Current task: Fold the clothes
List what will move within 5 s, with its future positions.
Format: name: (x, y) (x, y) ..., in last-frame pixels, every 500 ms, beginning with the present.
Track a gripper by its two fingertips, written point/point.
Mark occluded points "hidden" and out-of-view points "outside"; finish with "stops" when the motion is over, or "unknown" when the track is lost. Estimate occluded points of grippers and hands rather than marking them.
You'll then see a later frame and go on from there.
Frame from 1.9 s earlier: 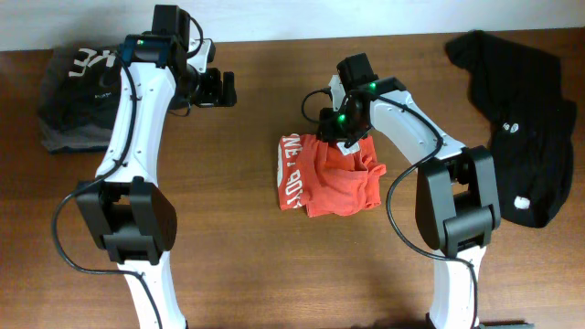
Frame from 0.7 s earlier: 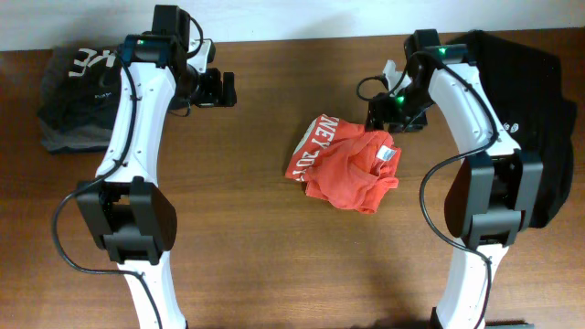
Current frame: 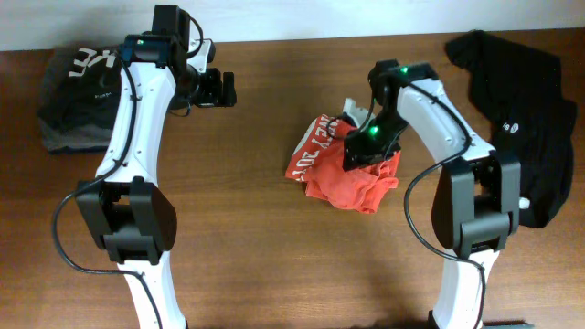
red shirt with white lettering: (345, 164) (345, 164) (352, 167) (359, 170) (360, 171) (360, 171) (369, 172) (378, 173) (387, 174) stops
robot's left gripper: (196, 102)/(236, 99) (196, 102)/(236, 99) (196, 103)/(236, 100) (196, 103)/(236, 101) (196, 102)/(236, 100) (196, 102)/(236, 100) (196, 102)/(236, 100) (196, 102)/(236, 100) (195, 102)/(236, 100) (265, 99)/(301, 109) (364, 163)/(365, 163)
robot's right gripper: (345, 169)/(359, 166) (359, 174)/(359, 174) (387, 178)/(391, 178) (381, 185)/(388, 186) (381, 169)/(392, 168) (371, 170)/(379, 167) (375, 170)/(383, 167) (389, 179)/(389, 179) (411, 170)/(426, 173) (431, 121)/(452, 128) (458, 120)/(475, 128)

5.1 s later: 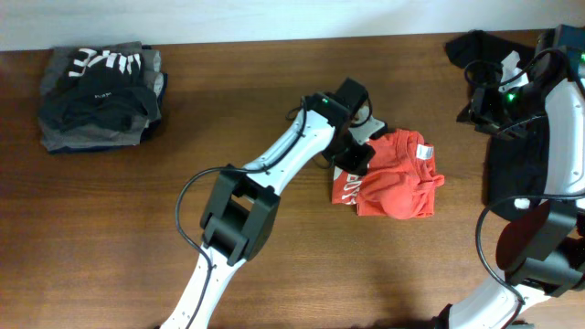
red shirt with white lettering: (387, 174) (371, 169) (331, 143) (327, 138) (326, 138) (326, 138) (322, 137) (302, 126) (245, 81) (188, 36) (123, 5)
robot's left gripper: (368, 170)/(368, 170) (332, 153)/(335, 155) (278, 99)/(294, 111) (280, 75)/(299, 92) (367, 110)/(386, 138) (352, 138)/(373, 162) (355, 146)/(368, 160) (337, 144)/(339, 146) (279, 64)/(282, 66) (196, 10)/(199, 12) outside
robot's right gripper: (458, 120)/(475, 128) (459, 120)/(476, 128) (460, 121)/(477, 129) (460, 118)/(478, 126) (457, 115)/(482, 126) (477, 103)/(505, 118) (500, 106)/(527, 125) (500, 106)/(527, 125) (500, 106)/(527, 125) (498, 110)/(525, 130) (489, 113)/(515, 132)

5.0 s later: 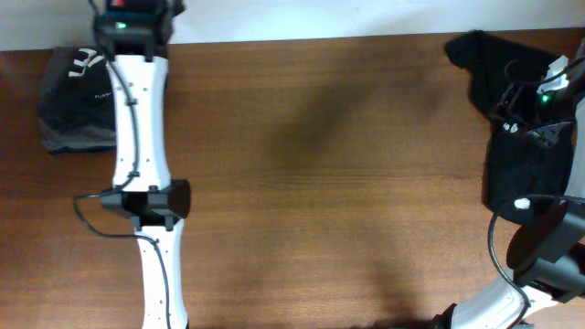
red shirt with white lettering: (123, 5) (66, 22) (73, 24) (81, 37) (85, 56) (93, 69) (95, 72) (99, 73) stops
robot's left gripper: outside outside outside (68, 10)/(70, 14) (78, 50)/(80, 54) (106, 79)/(120, 119) (107, 31)/(135, 59) (76, 54)/(114, 41) (82, 91)/(119, 78) (85, 79)/(126, 70) (100, 46)/(146, 40)
robot's right gripper: (489, 113)/(515, 132) (480, 115)/(508, 134) (470, 123)/(497, 141) (469, 127)/(496, 145) (467, 126)/(494, 144) (467, 124)/(495, 141) (467, 122)/(495, 139) (467, 120)/(496, 137) (467, 120)/(496, 137) (468, 115)/(497, 133) (497, 63)/(547, 78)

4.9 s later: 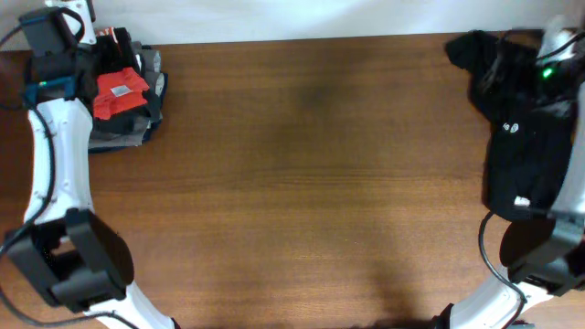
robot's left gripper: (86, 46)/(133, 38) (188, 51)/(230, 54) (216, 53)/(257, 60) (216, 53)/(257, 60) (216, 53)/(257, 60) (216, 53)/(257, 60) (216, 53)/(257, 60) (216, 53)/(257, 60) (216, 53)/(257, 60) (216, 62)/(257, 69) (181, 71)/(232, 88)
robot's right gripper: (485, 79)/(529, 95) (509, 50)/(571, 58) (512, 53)/(579, 59) (523, 33)/outside (463, 119)/(530, 110) (416, 188)/(467, 179) (419, 196)/(467, 194) stops

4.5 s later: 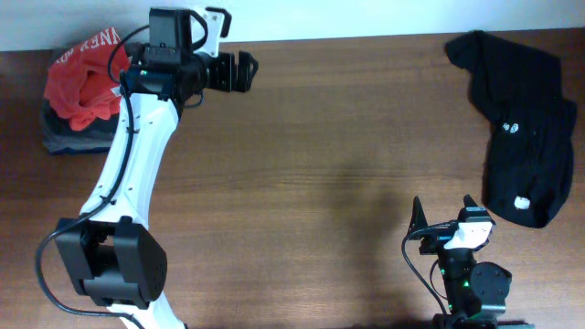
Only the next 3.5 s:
robot's left gripper: (216, 62)/(257, 69) (181, 71)/(232, 88) (183, 149)/(232, 170) (167, 197)/(217, 210) (166, 205)/(216, 216) stops

